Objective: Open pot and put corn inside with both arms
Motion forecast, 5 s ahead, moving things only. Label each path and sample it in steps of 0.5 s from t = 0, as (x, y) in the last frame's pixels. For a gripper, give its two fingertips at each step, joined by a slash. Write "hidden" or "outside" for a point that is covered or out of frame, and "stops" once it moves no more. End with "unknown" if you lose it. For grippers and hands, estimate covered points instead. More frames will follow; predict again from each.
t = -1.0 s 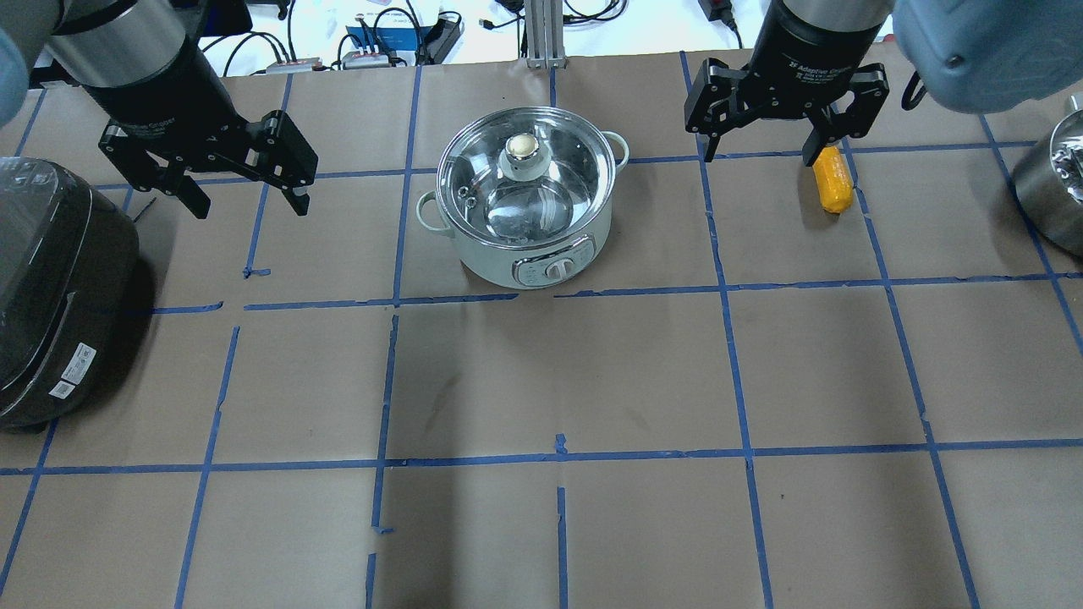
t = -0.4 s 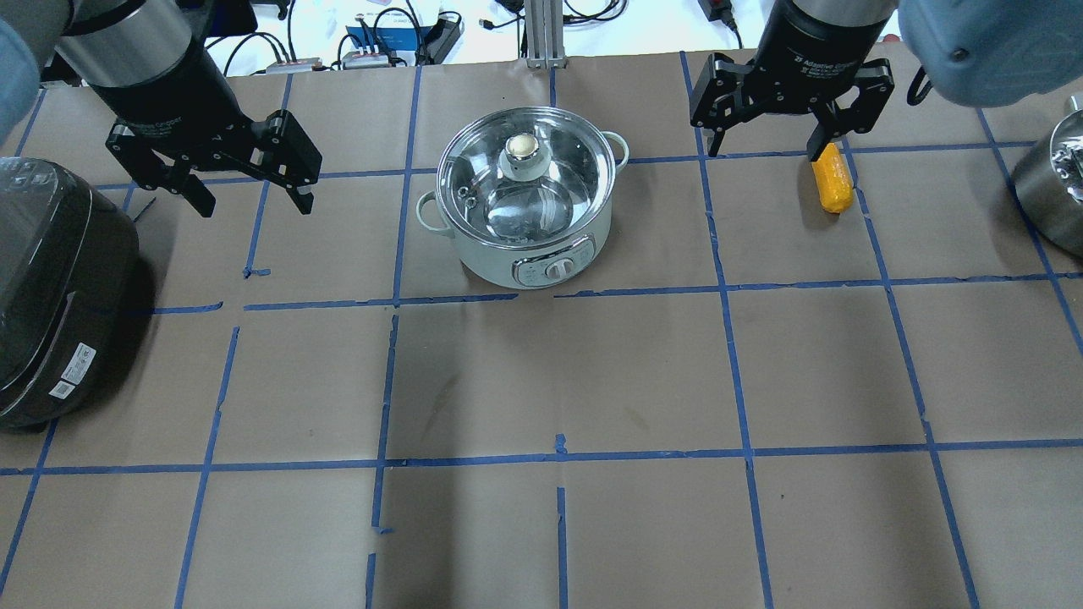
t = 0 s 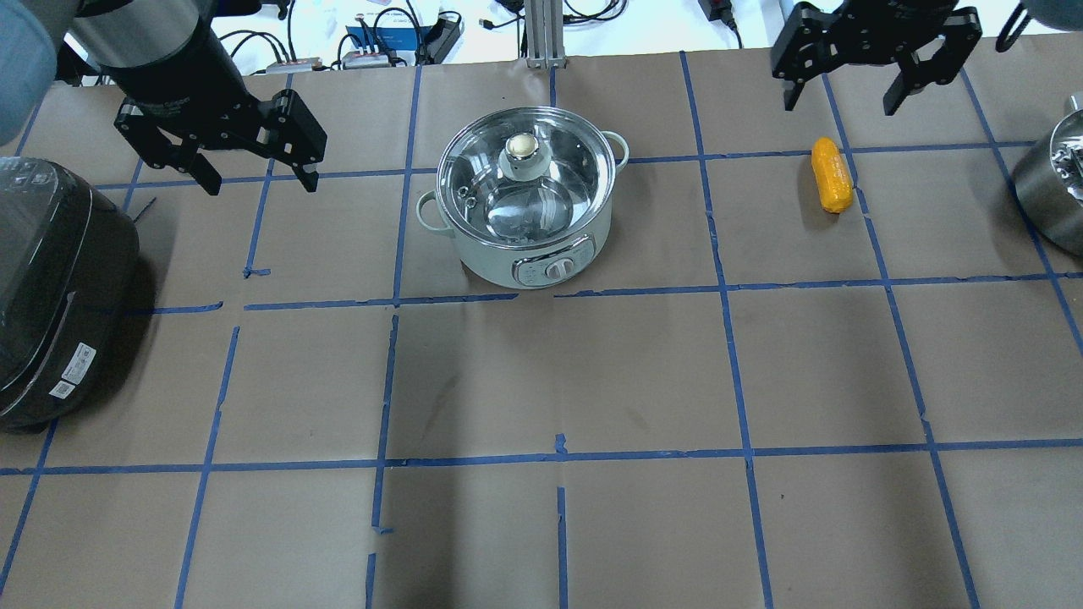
glass pot lid: (525, 176) (525, 176) (525, 176) (527, 174) (529, 171) (501, 135) (381, 137) (322, 154) (325, 185) (331, 205) (333, 211)
yellow corn cob: (831, 176) (831, 176) (831, 176) (838, 168) (845, 160) (795, 124) (627, 146) (527, 180) (523, 204) stops
robot's left gripper: (226, 189)/(314, 186) (340, 134)/(421, 133) (464, 140)/(532, 138) (494, 157)/(558, 152) (509, 153)/(548, 149) (474, 111)/(510, 108) (332, 100)/(366, 98) (299, 133)/(330, 132) (307, 168)/(336, 168) (307, 186)/(343, 186) (281, 163)/(339, 162)
robot's right gripper: (790, 106)/(881, 110) (844, 122)/(913, 122) (819, 162)/(874, 164) (808, 176)/(853, 178) (827, 156)/(850, 156) (769, 113)/(796, 112) (607, 130)/(635, 130) (511, 178)/(536, 176) (511, 201)/(536, 198) (507, 175)/(569, 167) (635, 149)/(715, 141)

